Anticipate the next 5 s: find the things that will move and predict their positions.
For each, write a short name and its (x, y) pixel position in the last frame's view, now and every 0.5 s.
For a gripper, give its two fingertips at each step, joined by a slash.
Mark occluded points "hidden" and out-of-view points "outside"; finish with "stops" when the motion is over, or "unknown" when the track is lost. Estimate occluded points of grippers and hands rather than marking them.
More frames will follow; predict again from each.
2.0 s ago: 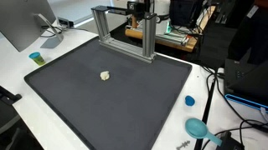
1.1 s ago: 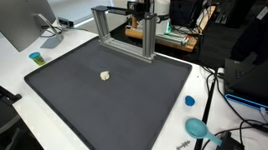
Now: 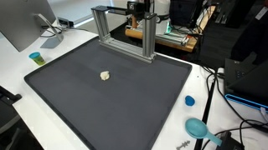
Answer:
wooden roller with black grip block: (135, 22) (135, 22) (135, 22) (135, 22) (135, 22) (135, 22) (135, 22) (134, 21) (134, 21) (133, 22) (127, 21)
gripper: outside outside outside (124, 2)/(138, 5) (126, 3)/(139, 6) (128, 5)/(137, 7) (129, 5)/(137, 7) (130, 5)/(138, 7) (130, 5)/(138, 6) (130, 5)/(137, 6) (124, 3)/(131, 4)

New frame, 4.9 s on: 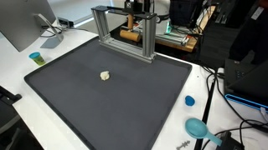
wooden roller with black grip block: (131, 22) (114, 19) (110, 24) (114, 39) (108, 46) (103, 52) (103, 58) (103, 60) (102, 61) stops
gripper: (127, 5)/(134, 6) outside (105, 2)/(112, 3) (111, 20)/(116, 22) (97, 29)/(102, 32) (98, 36)/(102, 40) (98, 42)/(102, 46) (99, 45)/(102, 49) (98, 47)/(102, 51) (100, 47)/(104, 51) (98, 48)/(101, 52)

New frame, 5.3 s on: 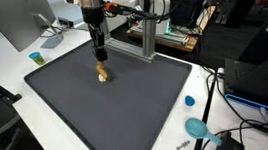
wooden roller with black grip block: (101, 64) (95, 67) (92, 69) (90, 63) (96, 67) (99, 66) (102, 63) (105, 60) (104, 56) (104, 52) (105, 57)
gripper: (97, 49)/(100, 53) (92, 51)/(95, 56) (88, 54)/(90, 58) (87, 45)/(91, 50) (93, 51)/(97, 56) (96, 50)/(101, 54) (98, 49)/(103, 52) (102, 47)/(107, 50) (98, 40)/(103, 43) (98, 36)/(103, 38) (99, 42)/(103, 45)

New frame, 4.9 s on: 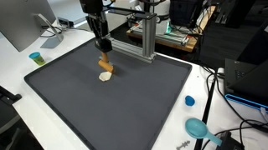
wooden roller with black grip block: (105, 56) (104, 61) (99, 65) (95, 70) (102, 54) (113, 33) (108, 35) (104, 45) (102, 48) (97, 53) (99, 58)
gripper: (99, 41)/(104, 44) (98, 47)/(102, 50) (93, 51)/(97, 54) (88, 55)/(92, 58) (84, 33)/(91, 35) (105, 12)/(115, 12) (98, 21)/(109, 20) (93, 33)/(103, 30) (91, 37)/(100, 33) (86, 42)/(95, 40) (91, 49)/(100, 46)

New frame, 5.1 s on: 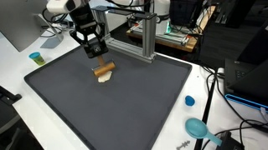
wooden roller with black grip block: (100, 59) (99, 62) (100, 64) (102, 67) (102, 66) (99, 62) (98, 64) (101, 64) (103, 64) (101, 62) (97, 59)
gripper: (92, 50)/(100, 46) (90, 53)/(98, 49) (91, 57)/(99, 52) (94, 59)/(102, 55) (92, 60)/(100, 55) (89, 46)/(98, 42) (87, 55)/(96, 52) (94, 54)/(102, 50) (94, 52)/(103, 49) (93, 54)/(101, 50) (88, 50)/(96, 47)

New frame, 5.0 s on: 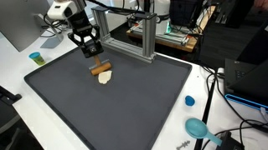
wooden roller with black grip block: (97, 59) (94, 58) (96, 60) (99, 61) (101, 63) (100, 64) (98, 62) (97, 61) (97, 56) (105, 39) (113, 22)
gripper: (88, 50)/(96, 47) (86, 49)/(94, 46) (85, 48)/(94, 46) (91, 52)/(100, 49) (93, 53)/(101, 50) (91, 55)/(99, 51) (89, 53)/(97, 50) (88, 52)/(97, 50) (88, 49)/(97, 48) (96, 21)/(106, 21) outside

